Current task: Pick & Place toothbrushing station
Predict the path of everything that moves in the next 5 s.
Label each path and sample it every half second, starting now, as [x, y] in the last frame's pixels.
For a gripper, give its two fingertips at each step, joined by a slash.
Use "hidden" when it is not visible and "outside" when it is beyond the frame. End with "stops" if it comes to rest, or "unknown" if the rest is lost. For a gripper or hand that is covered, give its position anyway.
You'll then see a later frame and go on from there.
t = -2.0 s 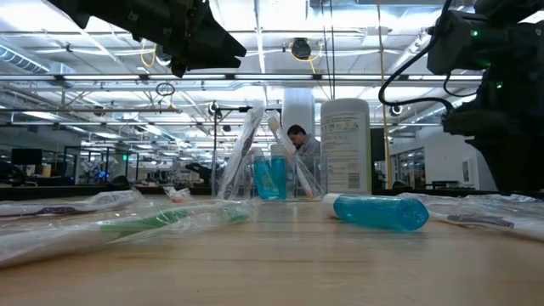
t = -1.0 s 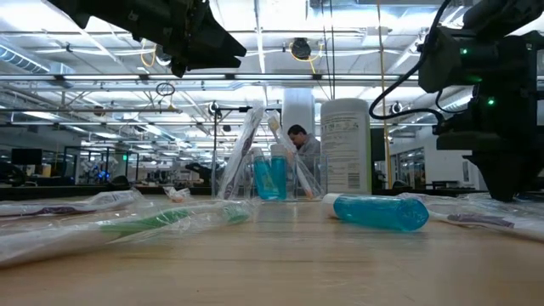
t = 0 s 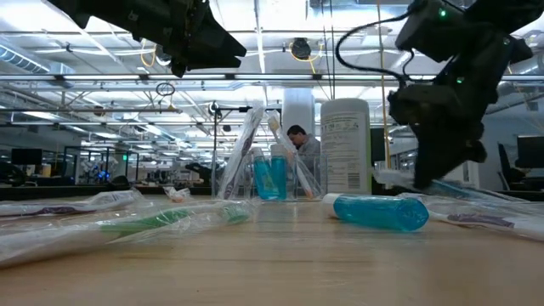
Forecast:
wrapped blue and white toothbrush: [447, 188] [384, 158] [328, 99] [314, 75] [310, 80] [300, 119] [305, 140] [303, 145] [301, 150] stops
robot's left gripper: [240, 62]/[245, 52] [240, 62]/[245, 52] [240, 62]/[245, 52] [240, 62]/[245, 52] [240, 62]/[245, 52] [240, 62]/[245, 52] [240, 62]/[245, 52] [240, 62]/[245, 52] [239, 65]/[244, 55] [207, 115]/[217, 108] [172, 151]/[186, 146]
robot's right gripper: [419, 184]/[421, 185] [356, 144]/[356, 145] [315, 81]/[315, 83] [305, 54]/[305, 55] [305, 55]/[306, 56] [294, 87]/[295, 88] [299, 114]/[300, 114] [305, 129]/[306, 129] [305, 133]/[309, 135] [302, 130]/[310, 135] [301, 128]/[310, 133]

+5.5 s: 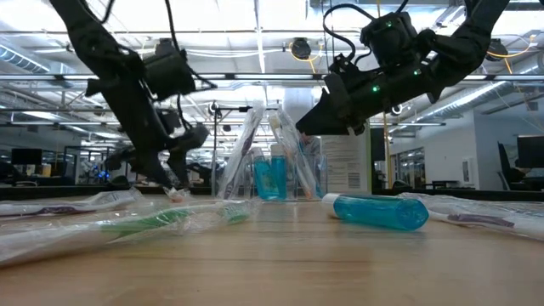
wrapped orange and white toothbrush: [177, 195] [173, 195] [167, 195] [172, 181] [186, 147] [205, 108] [226, 74] [242, 88] [244, 128] [244, 143] [241, 144]
robot's left gripper: [173, 185]/[188, 181] [168, 197]/[182, 195] [171, 199]/[172, 199] [173, 198]/[174, 198] [191, 159]/[192, 159] [228, 92]/[228, 91] [236, 64]/[236, 63] [251, 79]/[252, 79] [254, 114]/[254, 114] [254, 127]/[256, 127] [247, 128]/[249, 127]

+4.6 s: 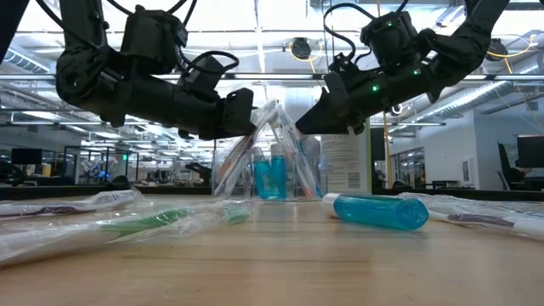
robot's left gripper: [254, 128]/[256, 128] [247, 127]/[250, 126] [241, 126]/[252, 125] [234, 91]/[246, 86] [226, 61]/[235, 50] [230, 83]/[240, 74] [223, 96]/[231, 90] [230, 90]/[239, 83] [230, 90]/[239, 83] [231, 89]/[240, 82] [232, 87]/[241, 79]
robot's right gripper: [300, 124]/[308, 129] [300, 124]/[308, 129] [300, 124]/[308, 129] [300, 123]/[308, 128] [312, 87]/[316, 95] [320, 68]/[323, 77] [357, 101]/[358, 112] [529, 150]/[524, 166] outside outside outside

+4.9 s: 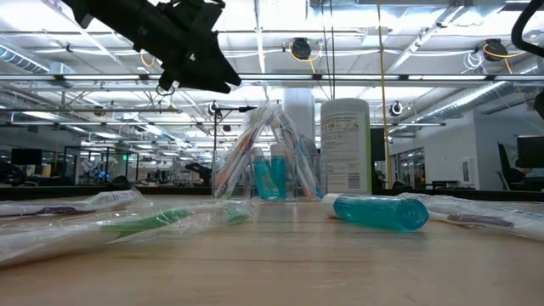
wrapped teal and white toothbrush: hidden hidden hidden [457, 117] [342, 82] [312, 103] [311, 143] [309, 146] stops
robot's left gripper: [231, 89]/[240, 81] [235, 85]/[244, 76] [235, 84]/[244, 74] [236, 83]/[245, 73] [236, 82]/[245, 72] [238, 77]/[246, 68] [237, 77]/[246, 69] [237, 78]/[246, 69] [236, 80]/[245, 73] [234, 87]/[242, 78] [225, 86]/[232, 75]
robot's right gripper: outside outside outside [427, 104]/[427, 104] [333, 38]/[333, 38] [306, 77]/[307, 77] [307, 117]/[308, 117] [306, 120]/[311, 121] [304, 119]/[312, 121] [311, 109]/[319, 111] [328, 92]/[330, 102]

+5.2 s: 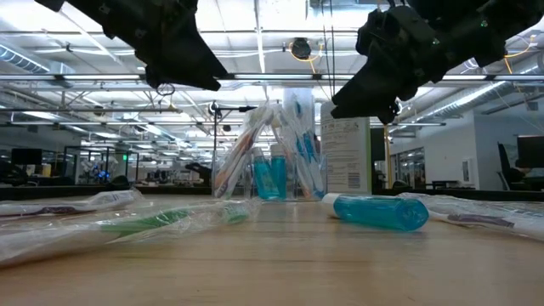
wrapped purple and white toothbrush: [61, 206] [61, 206] [61, 206] [60, 206] [57, 206] [54, 206] [54, 205] [64, 197] [115, 142] [197, 70] [231, 75]
robot's left gripper: [220, 87]/[226, 75] [218, 81]/[223, 68] [144, 155]/[157, 148] [91, 201]/[109, 199] [97, 178]/[114, 173] [86, 202]/[103, 202] [87, 210]/[104, 212] [111, 207]/[111, 207] [171, 145]/[171, 144] [234, 14]/[234, 13] [257, 52]/[259, 50]

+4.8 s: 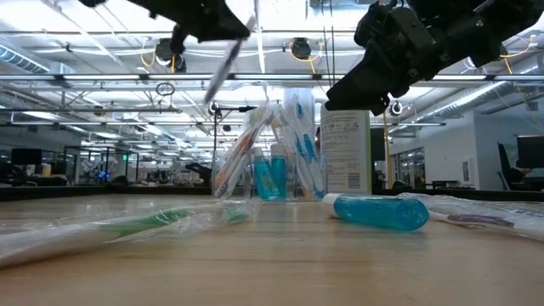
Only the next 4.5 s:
wrapped orange and white toothbrush: [240, 149] [239, 149] [238, 149] [236, 150] [233, 150] [228, 150] stops
wrapped purple and white toothbrush: [230, 62] [233, 94] [237, 126] [238, 147] [234, 151] stops
robot's left gripper: [246, 32]/[247, 32] [270, 74]/[270, 73] [260, 104]/[261, 104] [248, 127]/[254, 127] [242, 137]/[248, 137] [241, 141]/[246, 141] [238, 141]/[251, 140] [237, 108]/[252, 103] [232, 81]/[246, 77] [231, 81]/[244, 78]
robot's right gripper: [329, 96]/[328, 105] [328, 96]/[328, 105] [329, 97]/[328, 106] [328, 96]/[327, 103] [328, 96]/[327, 103] [328, 96]/[327, 103] [332, 93]/[329, 102] [337, 101]/[333, 121] [298, 84]/[306, 110] [322, 179]/[341, 189]

